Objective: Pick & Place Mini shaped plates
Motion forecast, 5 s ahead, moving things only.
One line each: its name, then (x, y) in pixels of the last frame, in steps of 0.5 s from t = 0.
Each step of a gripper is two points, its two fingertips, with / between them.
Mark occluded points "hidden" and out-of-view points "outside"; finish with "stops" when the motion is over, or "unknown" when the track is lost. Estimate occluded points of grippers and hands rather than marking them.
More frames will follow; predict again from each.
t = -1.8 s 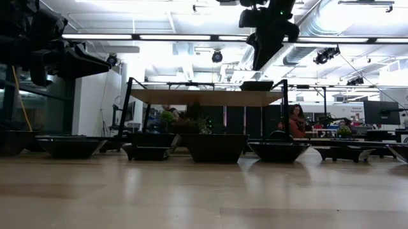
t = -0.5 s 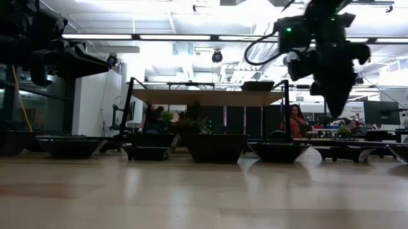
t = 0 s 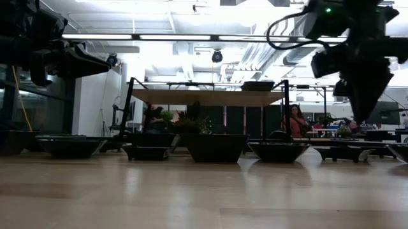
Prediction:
small black square dish: (381, 151) (381, 151) (381, 151) (381, 151) (380, 151) (379, 151) (379, 151) (353, 131) (297, 92) (240, 56) (215, 54)
robot's right gripper: (363, 121)/(360, 123) (362, 124)/(358, 125) (382, 134)/(375, 134) (385, 152)/(377, 147) (379, 157)/(371, 150) (377, 155)/(373, 151) (378, 153)/(377, 153) (355, 138)/(355, 138) (297, 82)/(297, 82) (233, 51)/(233, 51) (208, 44)/(208, 44)

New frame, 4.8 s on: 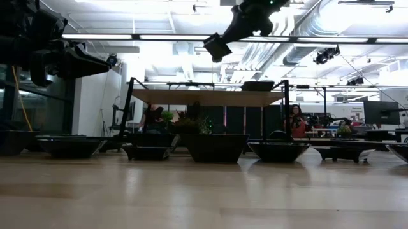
small black square dish: (217, 47) (211, 63) (210, 78) (215, 81) (218, 83) (218, 86) (219, 87) (220, 89) stops
robot's right gripper: (219, 43)/(219, 43) (203, 62)/(203, 62) (207, 76)/(207, 76) (213, 84)/(213, 84) (216, 74)/(216, 74) (216, 82)/(216, 82) (217, 85)/(217, 85) (219, 89)/(219, 89) (218, 89)/(218, 88) (220, 79)/(220, 77) (253, 55)/(252, 55)

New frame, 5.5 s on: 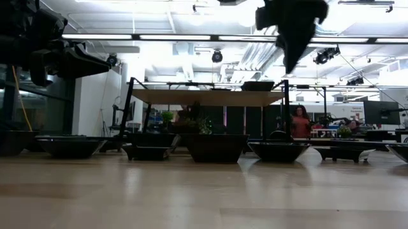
black rounded dish: (407, 153) (407, 153) (407, 153) (407, 153) (407, 153) (407, 154) (402, 148) (386, 113) (347, 73) (286, 45) (256, 42)
robot's right gripper: (289, 73)/(288, 74) (347, 98)/(345, 100) outside outside/(396, 137) outside/(395, 154) outside/(400, 155) outside outside (336, 69)/(336, 69) (289, 55)/(289, 55) (268, 54)/(268, 54)

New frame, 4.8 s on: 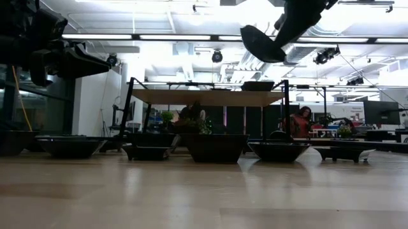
black rounded dish: (262, 45) (246, 38) (230, 32) (225, 19) (210, 22) (208, 16) (207, 18) (208, 23) (206, 25) (198, 33) (182, 57)
robot's left gripper: (110, 67)/(108, 69) (110, 67)/(108, 69) (111, 56)/(109, 58) (120, 42)/(119, 43) (137, 36)/(136, 38) (173, 23)/(174, 23) (194, 29)/(196, 29) (194, 30)/(196, 30) (195, 30)/(195, 30) (188, 41)/(188, 41) (170, 56)/(170, 56)
robot's right gripper: (272, 50)/(272, 50) (259, 53)/(259, 53) (243, 41)/(243, 41) (239, 25)/(239, 25) (224, 32)/(224, 32) (221, 26)/(221, 26) (222, 26)/(222, 26) (223, 28)/(223, 28) (219, 28)/(223, 27) (244, 17)/(253, 14) (258, 19)/(267, 16)

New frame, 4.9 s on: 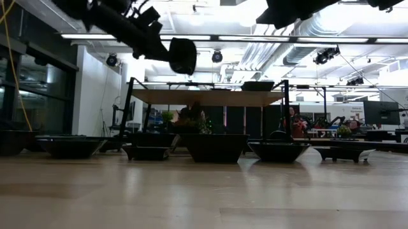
black rounded dish: (182, 56) (180, 63) (178, 70) (173, 76) (175, 81) (177, 83) (179, 86) (178, 90) stops
robot's left gripper: (173, 60)/(173, 60) (165, 51)/(165, 51) (170, 75)/(170, 75) (163, 81)/(163, 81) (164, 85)/(164, 85) (167, 91)/(167, 91) (167, 90)/(168, 89) (167, 90)/(169, 88) (166, 83)/(168, 81) (167, 67)/(168, 65) (172, 35)/(171, 35)
robot's right gripper: (256, 20)/(265, 16) (262, 17)/(271, 14) (262, 20)/(271, 16) (262, 24)/(271, 20) (262, 25)/(271, 21) (262, 26)/(271, 21) (262, 26)/(271, 21) (262, 26)/(271, 22) (262, 26)/(271, 22) (265, 22)/(273, 18) (273, 3)/(280, 2)

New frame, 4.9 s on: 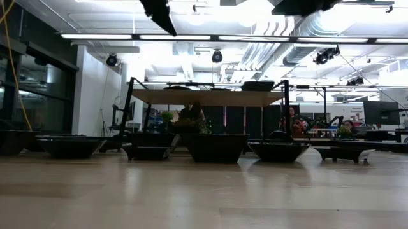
black footed rectangular dish: (344, 154) (344, 154) (344, 154) (344, 154) (344, 154) (344, 154) (345, 154) (346, 154) (339, 136) (326, 106) (304, 80)
robot's left gripper: (174, 36)/(174, 36) (153, 19)/(152, 19) (142, 14)/(138, 14) (141, 15)/(138, 15) (141, 16)/(138, 16) stops
robot's right gripper: (271, 12)/(279, 10) (301, 35)/(297, 43) (401, 105)/(369, 108) (395, 155)/(363, 147) (389, 163)/(362, 152) (377, 159)/(354, 149) (373, 166)/(352, 155) (368, 162)/(359, 158) (367, 160)/(365, 160) (359, 121)/(359, 121) (317, 76)/(317, 76)

